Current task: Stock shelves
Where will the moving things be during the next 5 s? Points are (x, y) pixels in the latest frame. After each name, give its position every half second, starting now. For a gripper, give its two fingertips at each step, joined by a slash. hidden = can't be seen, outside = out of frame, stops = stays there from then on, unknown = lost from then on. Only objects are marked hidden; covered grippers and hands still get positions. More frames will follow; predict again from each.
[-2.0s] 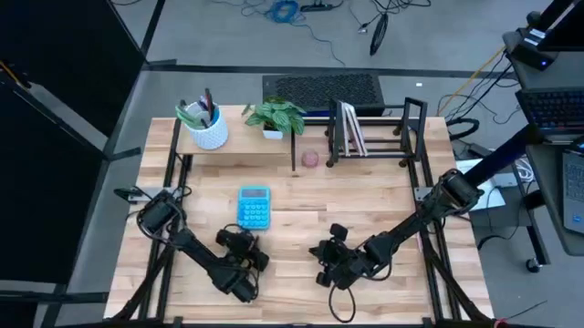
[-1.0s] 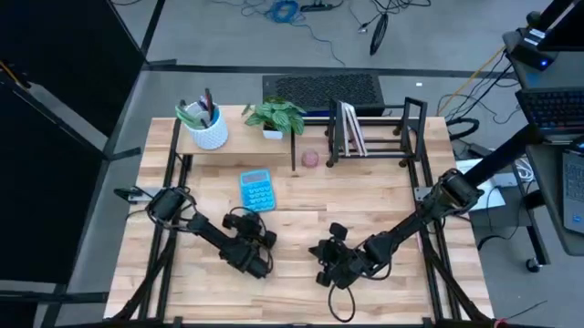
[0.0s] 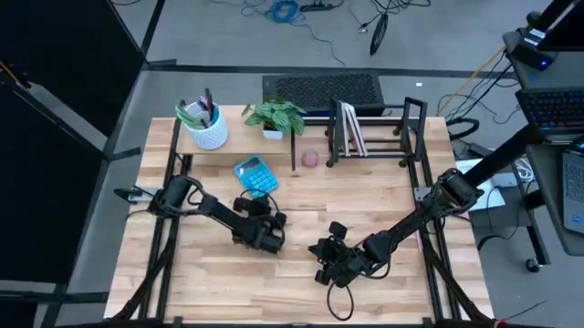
left gripper: (255, 197)/(266, 196) (241, 192)/(252, 192) (228, 188)/(238, 188) (221, 180)/(231, 181) (231, 171)/(241, 173) (238, 167)/(247, 170) (241, 176)/(248, 182) (242, 184)/(247, 192) stops
right gripper: (308, 249)/(309, 246) (307, 247)/(309, 245) (306, 246)/(308, 243) (306, 245)/(308, 242) (306, 245)/(308, 242) (306, 245)/(308, 242) (297, 232)/(299, 229) (288, 217)/(290, 215) (282, 208)/(283, 205) (275, 198)/(277, 194) (280, 198)/(282, 195)

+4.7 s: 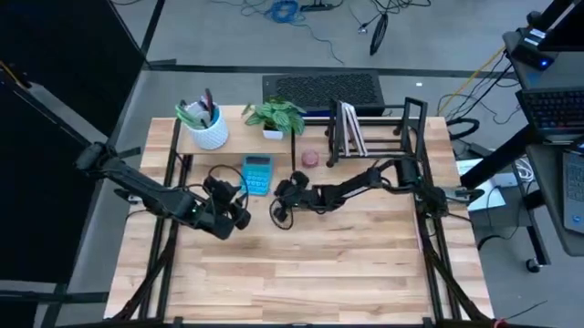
blue calculator: (256, 175) (257, 172) (257, 169) (257, 167) (257, 158) (256, 150) stops
left gripper: (241, 187)/(247, 193) (245, 187)/(252, 192) (249, 187)/(258, 190) (253, 187)/(263, 188) (256, 178)/(266, 179) (256, 169)/(266, 171) (258, 166)/(268, 169) (268, 182)/(275, 188) (279, 203)/(284, 210) (272, 200)/(276, 208) (270, 200)/(274, 208)
right gripper: (273, 194)/(275, 190) (285, 201)/(287, 198) (297, 209)/(299, 206) (308, 216)/(310, 213) (309, 217)/(311, 214) (309, 217)/(311, 214) (309, 218)/(311, 215) (308, 217)/(310, 214) (305, 203)/(308, 199) (301, 159)/(305, 143) (298, 152)/(303, 131)

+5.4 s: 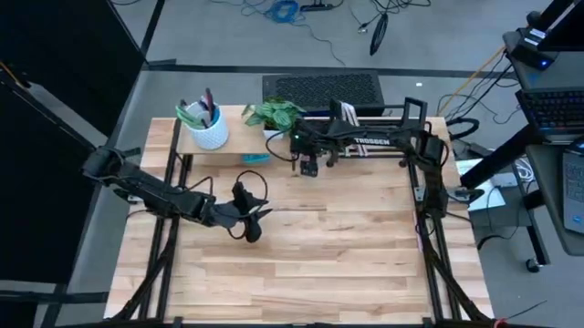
pink ball: (310, 159) (310, 159) (310, 159) (310, 159) (310, 159) (310, 159) hidden hidden (280, 210) (277, 208) (276, 207)
left gripper: (269, 201)/(273, 210) (269, 203)/(273, 211) (269, 205)/(273, 213) (269, 205)/(273, 213) (269, 205)/(272, 213) (269, 205)/(272, 213) (269, 206)/(272, 215) (268, 210)/(271, 218) (261, 211)/(264, 220) (254, 208)/(256, 217) (254, 208)/(255, 217)
right gripper: (298, 155)/(302, 136) (302, 158)/(305, 139) (306, 161)/(308, 142) (307, 164)/(309, 146) (308, 166)/(310, 150) (308, 168)/(310, 153) (307, 178)/(309, 163) (305, 197)/(306, 182) (285, 215)/(287, 199) (276, 216)/(277, 198) (286, 212)/(287, 187)

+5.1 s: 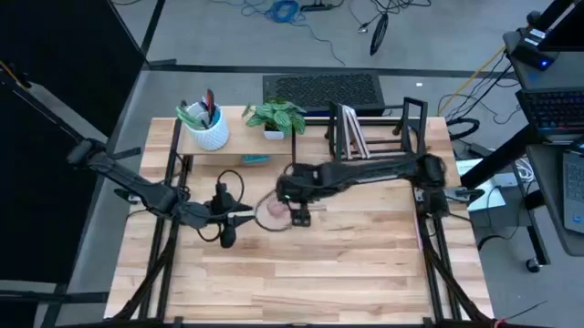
pink ball: (276, 207) (276, 206) (276, 204) (274, 196) (272, 180) (269, 180) (270, 174) (273, 167) (276, 161) (283, 160) (283, 160)
left gripper: (254, 208)/(255, 217) (269, 227)/(270, 230) (275, 223)/(279, 225) (272, 202)/(284, 206) (260, 182)/(285, 196) (252, 190)/(266, 197) (256, 185)/(261, 186) (266, 175)/(270, 176) (273, 172)/(278, 173) (275, 194)/(280, 196) (262, 222)/(263, 225)
right gripper: (288, 211)/(290, 184) (309, 229)/(317, 205) (317, 237)/(328, 218) (320, 238)/(331, 219) stops

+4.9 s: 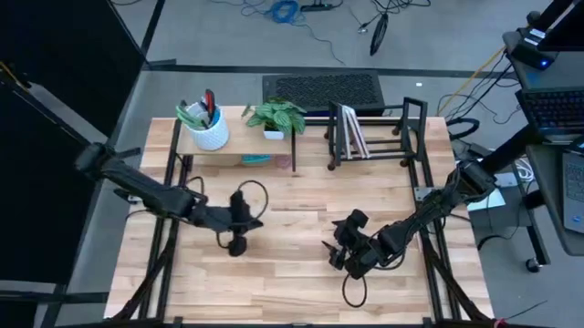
left gripper: (262, 222)/(263, 225) (265, 220)/(266, 223) (268, 214)/(269, 217) (269, 198)/(270, 201) stops
right gripper: (321, 241)/(332, 221) (321, 246)/(330, 226) (325, 237)/(335, 217) (347, 179)/(364, 163) (355, 170)/(368, 149) (390, 201)/(396, 176) (401, 232)/(402, 208) (393, 244)/(380, 219) (386, 249)/(370, 228) (377, 254)/(362, 230) (385, 249)/(370, 225)

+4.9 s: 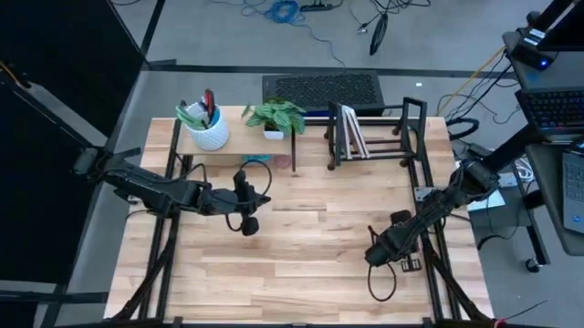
right gripper: (384, 250)/(369, 226) (390, 247)/(374, 223) (384, 251)/(368, 228) (390, 252)/(374, 229) (392, 252)/(377, 230) (392, 252)/(377, 230) (385, 250)/(371, 227) (376, 229)/(365, 207) (386, 228)/(382, 203) (387, 235)/(390, 212) (387, 239)/(394, 218)

